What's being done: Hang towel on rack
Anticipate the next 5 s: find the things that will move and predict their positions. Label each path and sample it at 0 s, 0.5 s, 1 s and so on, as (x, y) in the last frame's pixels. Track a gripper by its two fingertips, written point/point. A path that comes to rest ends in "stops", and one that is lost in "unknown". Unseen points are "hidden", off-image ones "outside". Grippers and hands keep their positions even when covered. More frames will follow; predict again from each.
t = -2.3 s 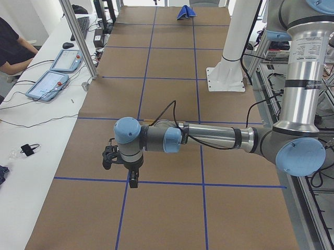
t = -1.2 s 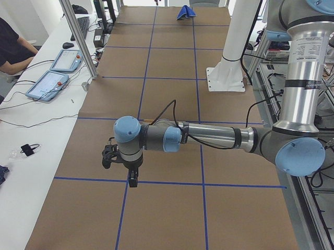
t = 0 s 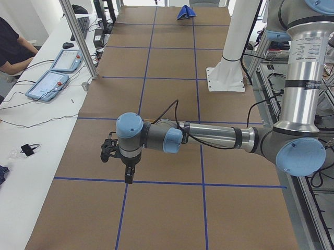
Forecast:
blue towel: (186, 12) (186, 12) (186, 12) (186, 12) (186, 12) (186, 12) (186, 12) (186, 12) (186, 12) (184, 12) (177, 9)
robot's right gripper: (158, 5)/(161, 1) (157, 7)/(159, 2) (164, 10)/(165, 5) (176, 10)/(175, 7) (181, 11)/(178, 7) (182, 7)/(178, 3) (183, 7)/(179, 3) (185, 8)/(181, 5) (187, 10)/(183, 7) (187, 10)/(183, 8) (184, 10)/(183, 10)

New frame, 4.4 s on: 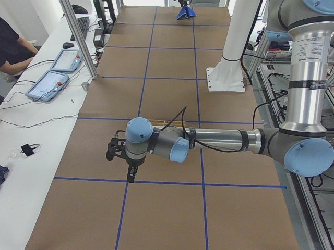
blue towel: (186, 12) (178, 9) (170, 6) (163, 3) (155, 5) (150, 10) (153, 21) (155, 32) hidden (163, 44) (163, 44)
robot's left gripper: (131, 178)/(136, 160) (131, 178)/(136, 160) (131, 177)/(136, 158) (127, 160)/(131, 141) (123, 135)/(125, 119) (123, 109)/(122, 94) (132, 81)/(129, 68) (142, 64)/(136, 52) (151, 54)/(144, 43) (157, 48)/(150, 37) (159, 46)/(152, 35)
robot's right gripper: (187, 10)/(183, 7) (185, 10)/(183, 9) (178, 8)/(178, 8) outside outside (150, 3)/(150, 3) (149, 15)/(148, 14) (154, 27)/(154, 27) (159, 35)/(158, 35) (159, 37)/(159, 37) (160, 38)/(160, 38)

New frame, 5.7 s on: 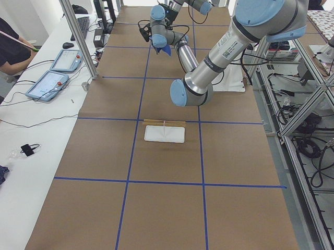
blue towel: (163, 45) (164, 45) (159, 52) (155, 61) (157, 77) (158, 93) (160, 105) (162, 117) (163, 122) stops
robot's left gripper: (158, 44)/(153, 35) (155, 41)/(154, 40) (153, 41)/(153, 40) (150, 43)/(150, 43) (149, 55)/(149, 55) (152, 74)/(152, 74) (161, 104)/(160, 104) (165, 126)/(165, 126) (164, 133)/(164, 132) (165, 139)/(160, 132) (162, 152)/(155, 137)
robot's right gripper: (161, 37)/(161, 37) (162, 36)/(162, 36) (165, 37)/(162, 34) (162, 29)/(157, 23) (156, 21)/(154, 16) (151, 16)/(151, 11) (150, 13)/(149, 8) (150, 12)/(150, 7) stops

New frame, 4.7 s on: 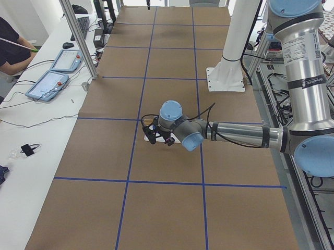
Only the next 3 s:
robot's left gripper: (166, 143)/(158, 130) (158, 162)/(154, 146) (144, 179)/(145, 161) (140, 185)/(144, 167) (138, 184)/(142, 166) (142, 185)/(145, 167) (144, 186)/(146, 167)
robot's right gripper: (150, 10)/(151, 6) (152, 10)/(152, 6) (154, 10)/(155, 5) (160, 8)/(161, 3) (163, 8)/(165, 3) stops

